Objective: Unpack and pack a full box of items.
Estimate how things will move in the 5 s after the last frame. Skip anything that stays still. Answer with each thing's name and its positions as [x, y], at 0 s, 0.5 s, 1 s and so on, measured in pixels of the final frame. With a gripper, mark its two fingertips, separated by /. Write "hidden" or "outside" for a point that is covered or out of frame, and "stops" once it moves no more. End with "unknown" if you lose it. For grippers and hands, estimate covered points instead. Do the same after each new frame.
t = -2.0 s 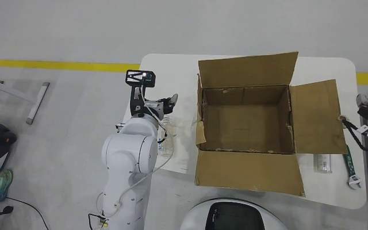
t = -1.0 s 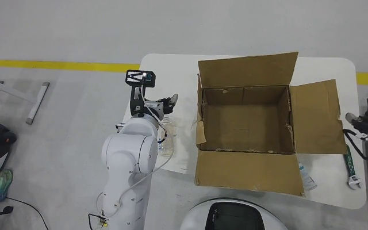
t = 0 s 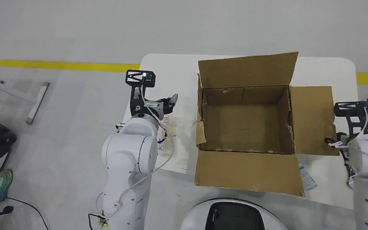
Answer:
robot's left gripper: [137, 94]/[179, 97] [137, 94]/[179, 97] [137, 94]/[179, 97] [137, 94]/[179, 97] [137, 94]/[179, 97] [137, 94]/[179, 97] [137, 94]/[179, 97] [137, 94]/[179, 97] [137, 94]/[179, 97] [140, 97]/[181, 103] [139, 124]/[175, 131]
robot's right gripper: [327, 136]/outside [333, 139]/[357, 141] [332, 139]/[355, 142] [326, 141]/[347, 144] [335, 142]/[336, 142] [338, 147]/[338, 147] [322, 166]/[359, 166] [347, 141]/outside outside outside outside

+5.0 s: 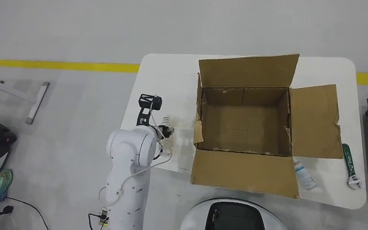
cardboard box: [252, 122] [252, 122] [252, 122] [252, 122] [252, 122] [252, 122] [252, 122] [252, 122] [245, 125] [236, 127] [235, 128]
clear plastic water bottle: [166, 137] [166, 137] [167, 137] [168, 137] [167, 135] [151, 113] [160, 93] [170, 92] [189, 83] [210, 70] [203, 76]
robot's left gripper: [139, 124]/[175, 131] [142, 127]/[176, 136] [148, 134]/[178, 142] [153, 138]/[178, 145] [159, 138]/[170, 140] [145, 120]/[158, 122] [148, 94]/[164, 98] [162, 98]/[177, 103] [162, 98]/[177, 103] [183, 73]/[201, 83] [222, 99]/[238, 111]
robot's right gripper: outside outside outside outside outside outside [366, 101]/outside [331, 114]/[355, 117] [315, 118]/[318, 118] [305, 126]/[305, 126] [306, 127]/[306, 127]

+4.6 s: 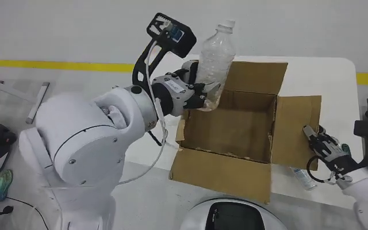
clear plastic water bottle: [214, 68] [200, 78] [187, 88] [173, 98] [197, 98] [222, 116] [219, 123] [214, 126] [210, 128] [206, 131] [206, 131]
robot's left gripper: [198, 73]/[217, 85] [214, 101]/[229, 111] [178, 102]/[192, 108] [163, 101]/[176, 106] [186, 101]/[200, 108] [211, 117]/[225, 125] [209, 125]/[221, 131] [198, 124]/[223, 133] [193, 101]/[224, 126] [163, 82]/[204, 111] [152, 77]/[196, 104]
robot's right gripper: [304, 126]/[304, 126] [307, 127]/[307, 127] [308, 126]/[309, 126] [308, 126]/[308, 126] [308, 124]/[310, 125] [349, 107]/outside [360, 105]/outside [355, 110]/outside [343, 146]/outside [342, 151]/outside [311, 171]/[359, 159]

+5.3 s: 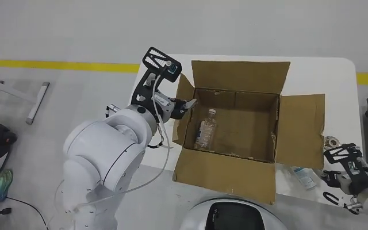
small white spray bottle: [302, 175] hidden hidden hidden hidden [356, 135] [331, 133] [289, 129] [248, 126] [230, 126] [228, 128]
robot's right gripper: [311, 171]/[358, 158] [288, 183]/[326, 164] [284, 185]/[322, 167] [286, 180]/[314, 167] [301, 172]/[309, 169] [341, 147]/[351, 147] [311, 132]/[316, 128] [244, 130]/[251, 128] [231, 123]/[238, 123] [212, 126]/[244, 123] [266, 102]/[311, 98]

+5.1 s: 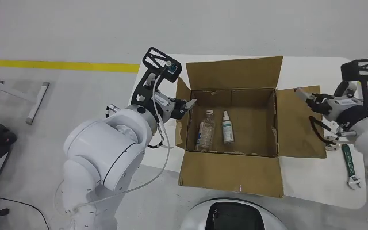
round metal flange: [331, 143] [331, 143] [331, 143] [331, 143] [331, 143] [331, 143] [330, 143] [330, 143] [303, 135] [275, 126] [252, 120]
robot's right gripper: [292, 92]/[342, 89] outside outside [355, 133]/[356, 133] [329, 141]/[350, 137] [325, 144]/[345, 140] [324, 143]/[341, 140] [329, 142]/[334, 141] [354, 92]/[360, 91] [283, 108]/[287, 105] [250, 118]/[254, 116]

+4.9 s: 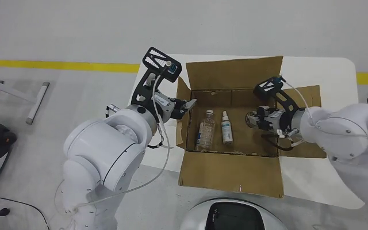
round metal flange: [253, 120] [249, 122] [243, 123] [236, 122] [230, 121] stops
robot's right gripper: [251, 119]/[255, 117] [250, 120]/[254, 118] [237, 118]/[241, 117] [223, 122]/[240, 115] [226, 111]/[247, 104] [261, 100]/[295, 93] [362, 101]/outside [341, 148]/outside [340, 151]/outside [346, 156]/outside [346, 157]/outside

